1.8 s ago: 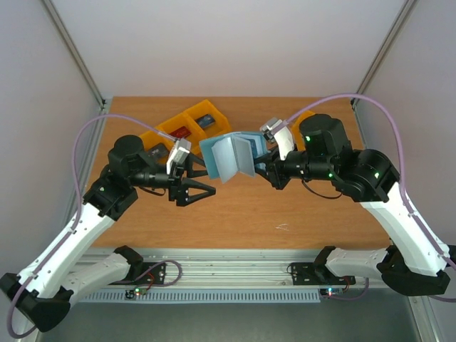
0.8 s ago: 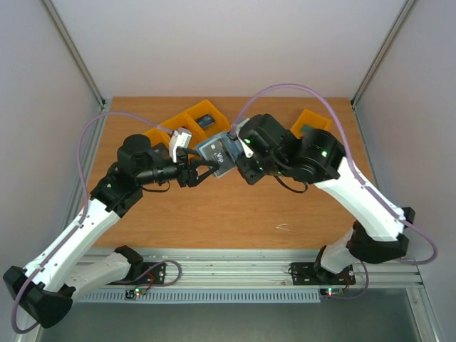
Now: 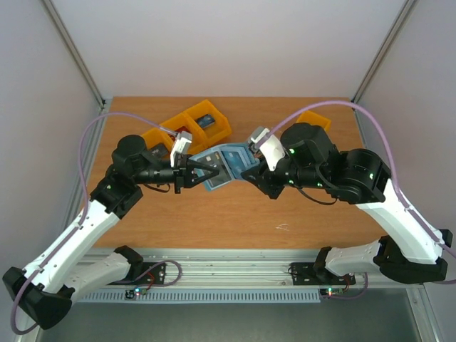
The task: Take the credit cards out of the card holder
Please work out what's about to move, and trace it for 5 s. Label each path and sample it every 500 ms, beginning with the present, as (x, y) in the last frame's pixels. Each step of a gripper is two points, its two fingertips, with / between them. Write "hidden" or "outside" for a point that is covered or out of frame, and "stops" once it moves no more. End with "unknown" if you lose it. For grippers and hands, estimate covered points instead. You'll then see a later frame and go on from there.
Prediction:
blue card holder: (225, 165) (221, 162) (221, 163) (221, 164) (221, 165) (221, 165) (220, 165) (221, 166) (222, 167) (223, 168) (220, 187)
black VIP card: (214, 170) (211, 167) (211, 168) (211, 171) (213, 171) (215, 171) (216, 171) (218, 171) (236, 164) (256, 157) (276, 155)
robot's left gripper: (218, 170)/(218, 170) (201, 169)/(201, 169) (217, 168)/(217, 169) (217, 172)/(217, 172) (217, 172)/(215, 178) (216, 176)/(215, 176) (216, 176)/(216, 177) (216, 175)/(215, 177) (216, 177)/(216, 177) (216, 177)/(216, 178) (217, 200)/(217, 200)
robot's right gripper: (245, 175)/(249, 165) (236, 174)/(240, 165) (224, 176)/(227, 170) (223, 176)/(225, 170) (224, 176)/(224, 176) (229, 175)/(229, 173) (229, 172)/(230, 168) (227, 172)/(227, 172) (234, 171)/(234, 171) (252, 166)/(252, 166) (282, 159)/(282, 159)

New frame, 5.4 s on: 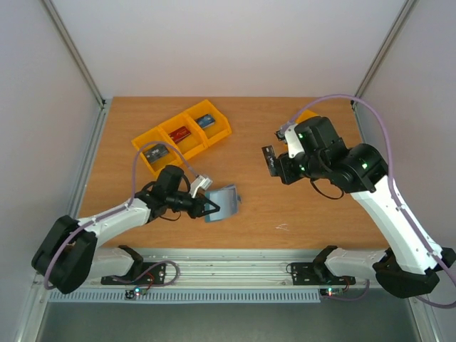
black VIP card: (271, 161) (262, 155) (257, 148) (243, 165) (223, 179) (217, 179) (209, 171) hidden (158, 152) stops
robot's left gripper: (219, 209)/(220, 209) (212, 204)/(218, 209) (194, 178)/(211, 189) (201, 156)/(210, 185) (214, 181)/(214, 184) (213, 184)/(213, 184) (209, 183)/(209, 183) (188, 157)/(188, 157) (161, 138)/(161, 138) (157, 142)/(157, 142) (159, 148)/(159, 148)
robot's right gripper: (276, 164)/(276, 164) (266, 158)/(266, 158) (261, 150)/(261, 150) (248, 167)/(248, 167) (229, 182)/(229, 182) (223, 179)/(223, 179) (223, 184)/(236, 169) (265, 164)/(291, 149) (273, 157)/(297, 143) stops

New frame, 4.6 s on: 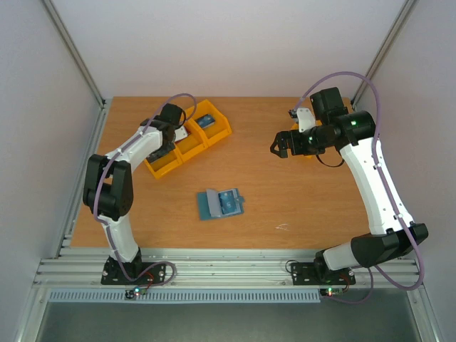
blue card holder: (220, 204) (220, 204) (220, 204) (220, 204) (220, 204) (220, 204) (220, 204) (220, 204) (218, 173) (222, 150) (224, 147)
blue VIP card: (228, 202) (228, 202) (228, 202) (228, 202) (228, 202) (228, 202) (228, 203) (226, 204) (228, 174) (232, 153) (234, 149)
robot's left gripper: (158, 142)/(158, 142) (158, 147)/(158, 147) (159, 148)/(159, 149) (159, 151)/(162, 158) (158, 125)/(176, 144) (181, 196)/(200, 192) (197, 205)/(217, 201) (212, 207)/(213, 207) (211, 176)/(211, 176) (210, 152)/(210, 153) (212, 151)/(212, 151)
robot's right gripper: (273, 155)/(295, 142) (272, 156)/(293, 143) (272, 156)/(293, 143) (272, 157)/(292, 143) (268, 163)/(284, 153) (234, 192)/(247, 186) (229, 201)/(240, 199) (228, 200)/(237, 199) (241, 165)/(251, 157) (248, 148)/(256, 118) (238, 148)/(243, 126)

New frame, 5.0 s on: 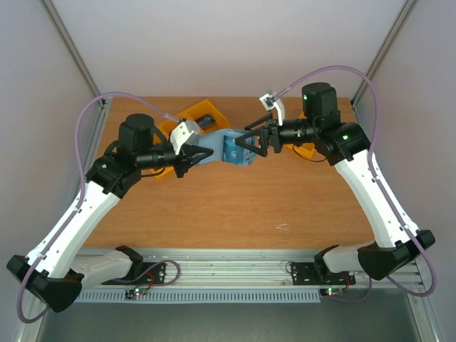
blue card holder: (224, 148) (228, 143) (250, 160) (238, 172) (229, 177) (229, 177) (229, 174) (228, 178) (228, 177) (231, 172) (232, 172)
blue VIP card: (234, 150) (238, 144) (259, 160) (245, 172) (234, 177) (234, 176) (236, 174) (234, 175) (230, 175) (228, 171) (229, 170)
robot's left gripper: (212, 151)/(212, 151) (214, 146)/(215, 149) (197, 146)/(206, 160) (231, 183)/(230, 191) (229, 175)/(228, 182) (225, 170)/(224, 177) (227, 172)/(227, 172) (224, 172)/(224, 172) (221, 174)/(221, 174) (217, 174)/(217, 174) (218, 171)/(218, 171)
robot's right gripper: (238, 148)/(244, 125) (239, 147)/(239, 146) (266, 160)/(267, 160) (242, 177)/(243, 176) (232, 179)/(233, 178) (233, 180)/(234, 179) (235, 177)/(236, 176) (232, 181)/(237, 174) (240, 170)/(241, 170) (250, 164)/(250, 163) (251, 164)/(251, 164)

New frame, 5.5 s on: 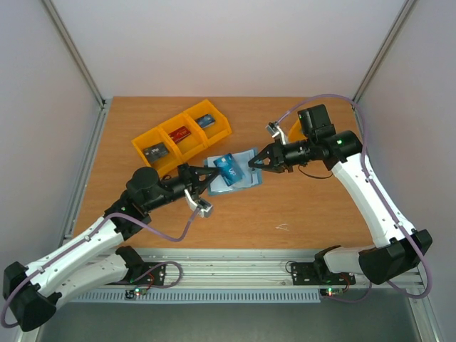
blue card holder: (232, 172) (230, 171) (235, 170) (260, 165) (258, 164) (262, 158) stops
blue VIP card: (229, 170) (230, 168) (226, 165) (214, 149) hidden (212, 119) (211, 120) hidden hidden hidden hidden
robot's left gripper: (219, 172)/(219, 172) (222, 168)/(221, 172) (221, 168)/(221, 168) (208, 152)/(208, 152) (213, 115)/(213, 115) (205, 109)/(205, 109) (205, 112)/(205, 112) (205, 112)/(205, 112) (202, 118)/(202, 118) (202, 119)/(202, 119) (202, 111)/(205, 120)
robot's right gripper: (250, 165)/(250, 165) (246, 165)/(247, 165) (254, 160)/(255, 160) (276, 162)/(277, 162) (273, 158)/(274, 159) (276, 152)/(277, 152) stops

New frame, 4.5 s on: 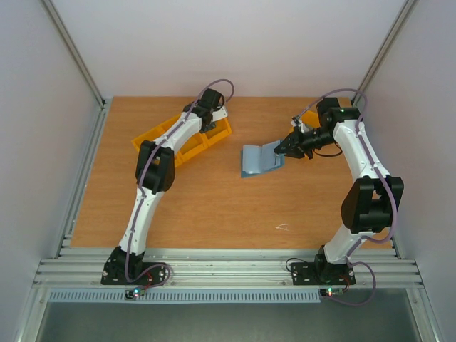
blue card holder: (262, 159) (262, 158) (262, 156) (260, 148) (238, 156) (223, 170) (221, 171) (215, 173) (211, 175) (214, 174) (214, 179)
robot's left gripper: (202, 118)/(202, 118) (202, 111)/(206, 120) (203, 110)/(209, 124) (209, 84)/(222, 104) (203, 145)/(216, 160) (206, 165)/(212, 183) (213, 174)/(213, 174) (213, 176)/(213, 177) (212, 179)/(211, 180) (208, 179)/(208, 179) (205, 181)/(205, 181)
robot's right gripper: (276, 152)/(276, 152) (276, 151)/(277, 151) (276, 149)/(277, 149) (275, 144)/(275, 143) (255, 154)/(255, 153) (243, 168)/(243, 167) (242, 171)/(242, 169) (229, 171)/(232, 161) (220, 180)/(223, 162) (228, 192)/(231, 160) (238, 198)/(241, 162)

